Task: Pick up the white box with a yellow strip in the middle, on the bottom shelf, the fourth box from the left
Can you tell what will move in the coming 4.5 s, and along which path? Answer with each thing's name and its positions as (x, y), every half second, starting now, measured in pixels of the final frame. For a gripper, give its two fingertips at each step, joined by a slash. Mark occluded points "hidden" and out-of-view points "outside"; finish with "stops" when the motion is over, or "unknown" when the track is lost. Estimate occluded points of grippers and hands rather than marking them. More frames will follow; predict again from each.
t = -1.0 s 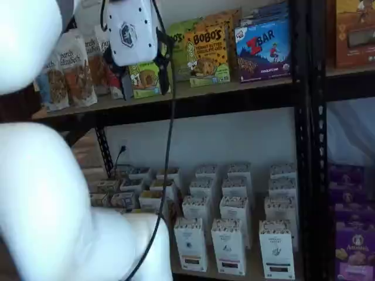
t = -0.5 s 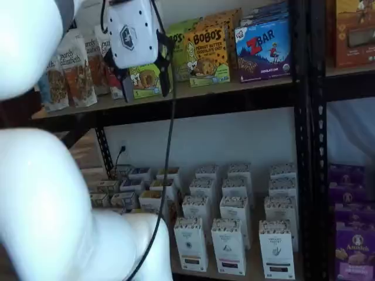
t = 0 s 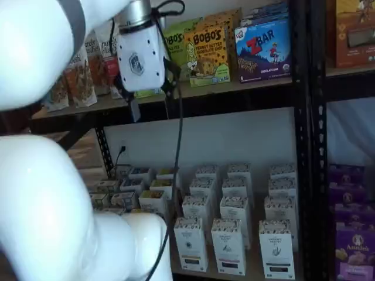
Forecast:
gripper: (138, 115)/(171, 112) (146, 140)/(176, 137) (150, 159)/(179, 158) (153, 176)/(180, 177) (159, 191)/(184, 191) (165, 202)/(189, 201) (168, 212)/(191, 212) (169, 220)/(191, 220) (170, 224)/(191, 224) (172, 222)/(193, 222)

